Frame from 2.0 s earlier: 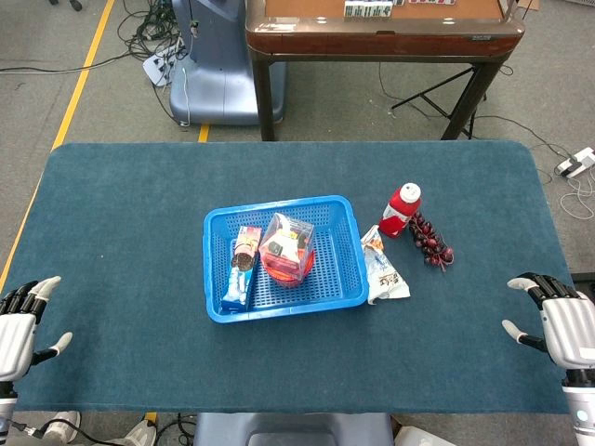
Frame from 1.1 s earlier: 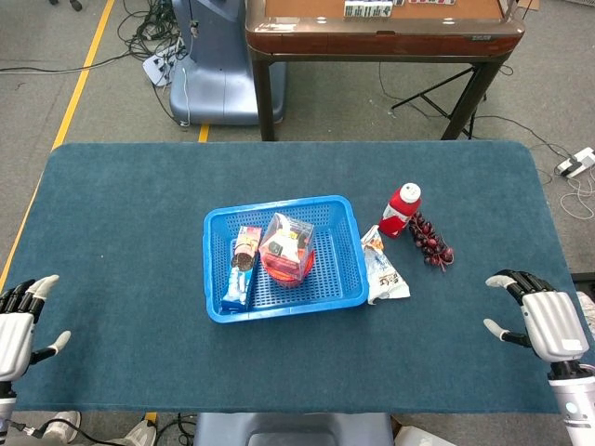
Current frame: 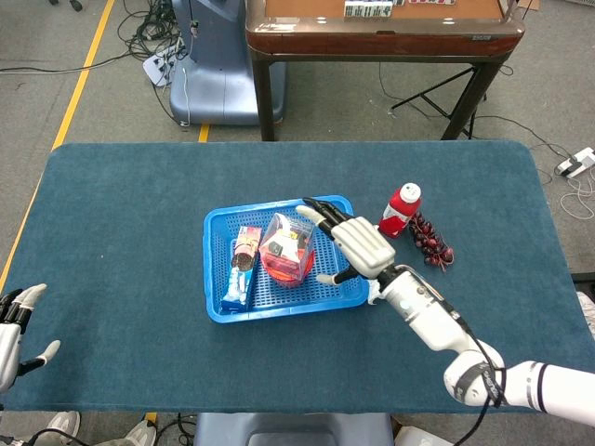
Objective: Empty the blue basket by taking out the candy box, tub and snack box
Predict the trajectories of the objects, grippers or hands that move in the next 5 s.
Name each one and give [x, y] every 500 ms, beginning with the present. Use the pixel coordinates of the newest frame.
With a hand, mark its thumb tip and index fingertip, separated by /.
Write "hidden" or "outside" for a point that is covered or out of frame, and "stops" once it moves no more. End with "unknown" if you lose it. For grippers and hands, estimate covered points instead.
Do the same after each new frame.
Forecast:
clear plastic candy box: [286, 245] [285, 246] [318, 233] [412, 244] [439, 259] [436, 273] [439, 281] stops
left robot hand: [59, 342]/[46, 285] [54, 344]/[42, 287] [61, 338]/[51, 282] [68, 338]/[58, 282] [70, 339]/[61, 284] [70, 340]/[61, 284] [71, 339]/[62, 283] [66, 341]/[55, 286] [58, 345]/[46, 289] stops
right robot hand: [317, 278]/[297, 208] [285, 269]/[267, 220] [315, 255]/[303, 202] [409, 262]/[402, 209] [436, 273]/[432, 225] [438, 282]/[433, 230] [427, 287]/[419, 222] [367, 293]/[348, 226] [314, 287]/[291, 224] [296, 282]/[278, 224] [289, 279]/[272, 225]

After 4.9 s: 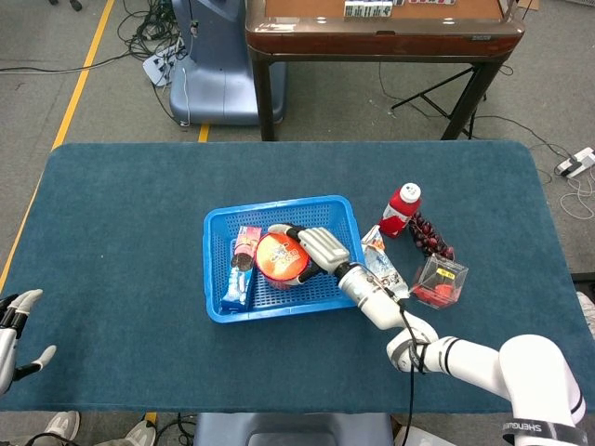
red tub with orange lid: [283, 259] [299, 241] [395, 216] [410, 269] [416, 307] [407, 322] [409, 315] [416, 328] stops
left robot hand: [54, 348]/[42, 291] [58, 345]/[45, 289] [65, 343]/[54, 287] [65, 344]/[55, 288] [73, 344]/[62, 288] [73, 344]/[62, 288] [73, 342]/[63, 285] [79, 326]/[73, 269] [133, 300]/[147, 247] [190, 293]/[224, 249] [215, 288]/[253, 247]
right robot hand: [284, 282]/[269, 230] [305, 269]/[285, 207] [394, 246]/[388, 177] [413, 300]/[397, 234] [420, 335]/[399, 273] [415, 348]/[390, 291] [420, 334]/[397, 275] [447, 312]/[439, 246] [464, 304]/[462, 235] [471, 305]/[473, 233] [476, 308]/[479, 234]

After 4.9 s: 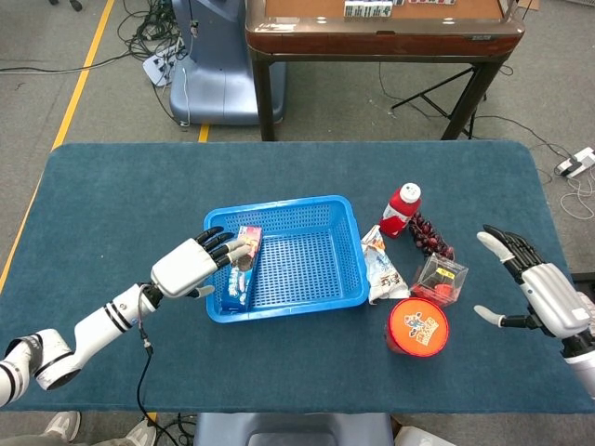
blue and pink snack box: [242, 269] [242, 269] [244, 269] [249, 269] [249, 269] [246, 270] [251, 266] [204, 239] [168, 244] [147, 257] [157, 263]
left robot hand: [214, 289]/[251, 247] [222, 285]/[261, 247] [231, 282]/[271, 249] [237, 286]/[279, 259] [237, 288]/[281, 257] [235, 287]/[269, 271] [236, 280]/[269, 270] [192, 256]/[216, 236] [160, 259]/[183, 233] [139, 269]/[161, 235] [133, 275]/[143, 222]
right robot hand: [475, 308]/[478, 234] [480, 308]/[485, 234] [484, 308]/[491, 234] [487, 308]/[494, 233] [488, 306]/[497, 232] [490, 304]/[500, 230] [490, 304]/[502, 229] [488, 304]/[500, 229] [487, 303]/[498, 228] [487, 304]/[497, 229] [496, 308]/[503, 238]

